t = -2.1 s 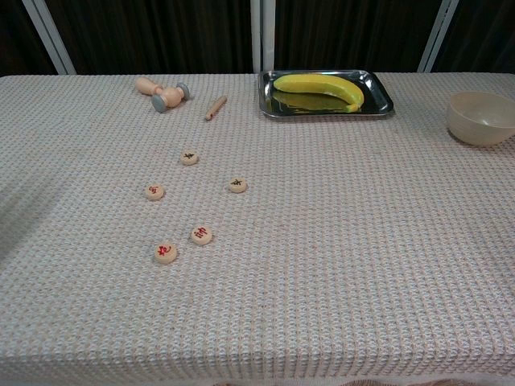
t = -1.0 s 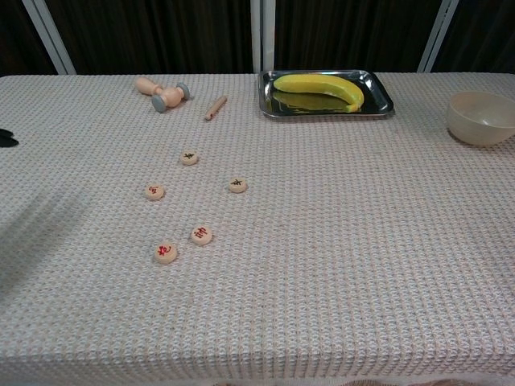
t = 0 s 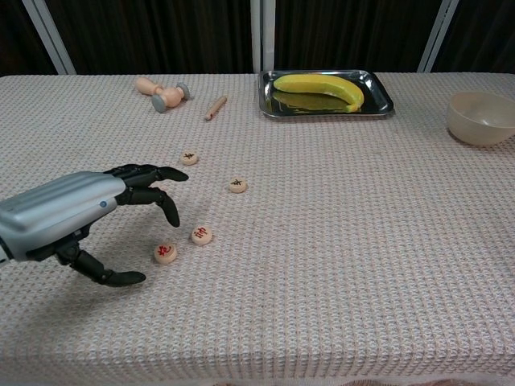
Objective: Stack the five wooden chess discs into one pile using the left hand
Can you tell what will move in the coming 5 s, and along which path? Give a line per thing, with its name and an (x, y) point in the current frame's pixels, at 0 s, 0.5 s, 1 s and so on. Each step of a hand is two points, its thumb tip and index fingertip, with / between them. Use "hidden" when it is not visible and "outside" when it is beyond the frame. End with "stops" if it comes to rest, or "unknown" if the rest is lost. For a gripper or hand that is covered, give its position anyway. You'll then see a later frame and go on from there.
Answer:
wooden chess disc with red character: (166, 253) (166, 253) (166, 253) (165, 248) (153, 219) (146, 188) (151, 187) stops
left robot hand: (144, 277)/(176, 225) (156, 267)/(179, 234) (162, 267)/(180, 239) (160, 260)/(174, 239) (149, 231)/(162, 211) (143, 198)/(154, 179) (148, 197)/(159, 180) (148, 197)/(162, 178) (147, 196)/(165, 175) (144, 197)/(160, 178) (145, 196)/(163, 174)

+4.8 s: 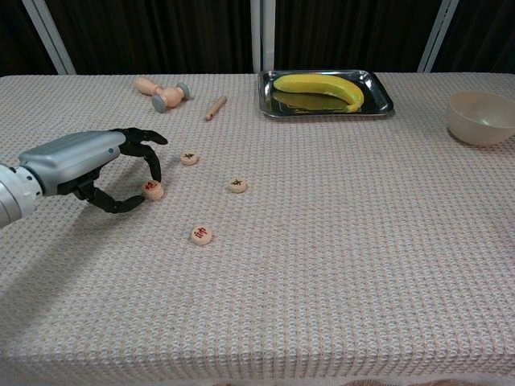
wooden chess disc with red character: (201, 235) (201, 235) (201, 235) (201, 235) (201, 235) (199, 239) (200, 239) (197, 230) (190, 211) (150, 169) (152, 177)
left robot hand: (143, 198)/(158, 181) (148, 193)/(171, 162) (150, 195)/(174, 165) (188, 244)/(223, 206) (195, 251)/(220, 225) (191, 248)/(207, 231) (196, 250)/(213, 233) (192, 240)/(207, 223) (184, 221)/(199, 203) (146, 178)/(159, 162) (148, 186)/(161, 171)

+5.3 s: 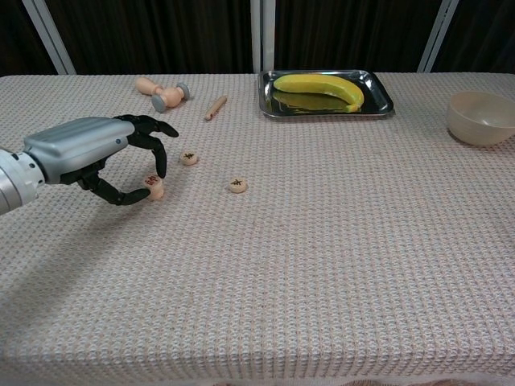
wooden chess disc with black character: (237, 185) (237, 185) (237, 185) (237, 185) (237, 185) (237, 185) (237, 185) (237, 185) (236, 187) (237, 183) (199, 169)
left robot hand: (149, 191)/(162, 177) (148, 191)/(161, 175) (145, 191)/(167, 168) (149, 193)/(172, 167) (170, 193)/(194, 165) (213, 195)/(235, 166) (233, 196)/(252, 172) (231, 196)/(246, 177) (231, 197)/(243, 183) (235, 193)/(245, 179) (196, 178)/(208, 163)

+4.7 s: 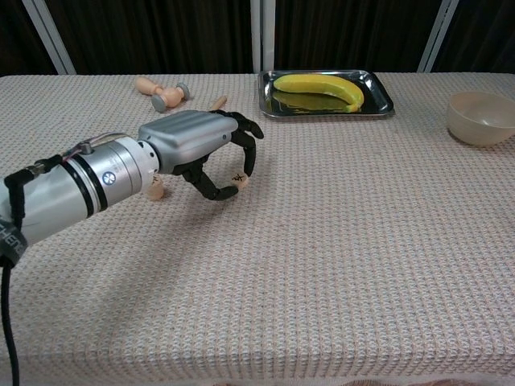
wooden chess disc with black character: (239, 180) (172, 161) (153, 172) (152, 176) stops
left robot hand: (237, 190)/(247, 175) (169, 170)/(183, 155) (150, 183)/(163, 167) (148, 186)/(161, 171) (147, 185)/(160, 170) (147, 187)/(166, 167) (173, 179)/(195, 154) (200, 168)/(214, 145) (189, 166)/(200, 145) (185, 167)/(192, 148) (186, 169)/(190, 152)

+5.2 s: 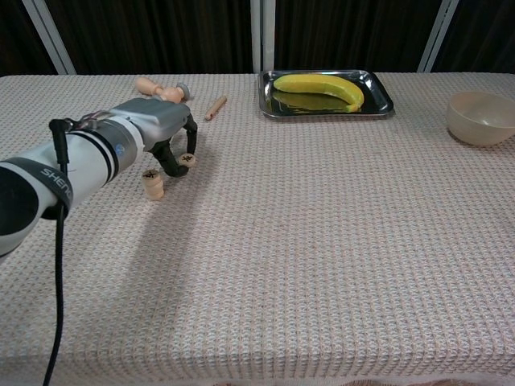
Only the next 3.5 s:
wooden chess disc with black character: (188, 160) (192, 152) (163, 142) (139, 164) (146, 169) (150, 173) stops
left robot hand: (187, 170)/(190, 154) (191, 162)/(196, 146) (162, 150)/(168, 134) (137, 174)/(145, 157) (144, 179)/(151, 162) (146, 182)/(155, 166) (147, 178)/(162, 155) (147, 171)/(163, 144)

